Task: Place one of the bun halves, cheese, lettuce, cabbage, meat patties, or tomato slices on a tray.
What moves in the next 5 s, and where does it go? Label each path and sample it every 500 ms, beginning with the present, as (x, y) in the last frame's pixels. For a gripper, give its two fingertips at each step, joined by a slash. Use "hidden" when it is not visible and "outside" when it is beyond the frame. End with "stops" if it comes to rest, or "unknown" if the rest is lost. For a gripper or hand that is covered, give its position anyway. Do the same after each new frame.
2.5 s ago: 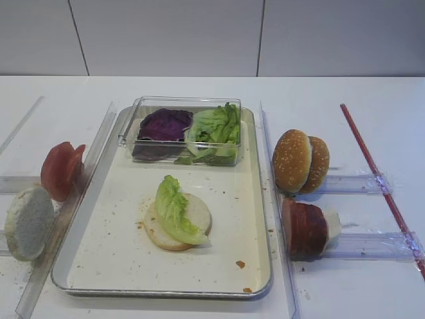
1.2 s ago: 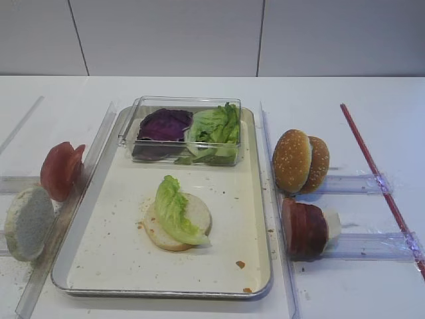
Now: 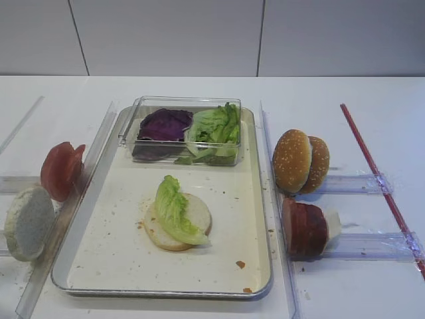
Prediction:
red tomato slice: (59, 171) (59, 171) (59, 171) (59, 171) (59, 171) (59, 171) (59, 172) (59, 171) (62, 167) (64, 151) (64, 135)
robot's left gripper: outside outside outside/(11, 143) (44, 131)/(79, 137) (66, 140)/(97, 147) (76, 158)/(106, 165) (76, 168)/(99, 174) (79, 166)/(83, 167) (87, 155)/(91, 156) (81, 118)/(86, 118) (74, 114)/(79, 114)

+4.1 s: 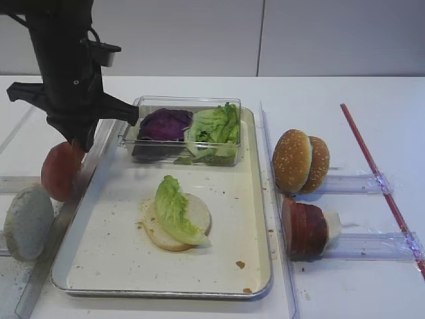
red tomato slice: (63, 165) (64, 149) (64, 133) (82, 135) (123, 161) (163, 187) (182, 203) (185, 208) (184, 210) (183, 211) (182, 213)
robot's left gripper: (86, 151)/(90, 152) (79, 114)/(84, 114) (72, 112)/(77, 112) (90, 137)/(95, 137) (143, 159)/(147, 159) (185, 191)/(188, 191) (191, 200)/(194, 200) (192, 209)/(195, 208) (190, 210)/(197, 209) (179, 212)/(189, 210) (174, 215)/(184, 213)

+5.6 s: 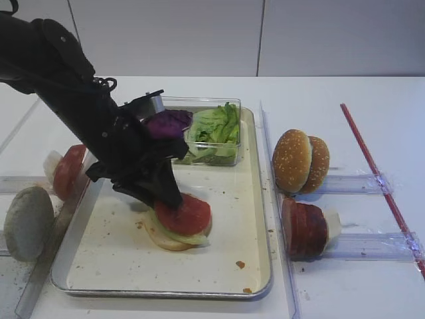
robot's left gripper: (173, 211)/(183, 209) (152, 192)/(163, 192) (123, 144)/(139, 145) (73, 118)/(98, 122) outside/(2, 112) outside outside outside outside outside outside

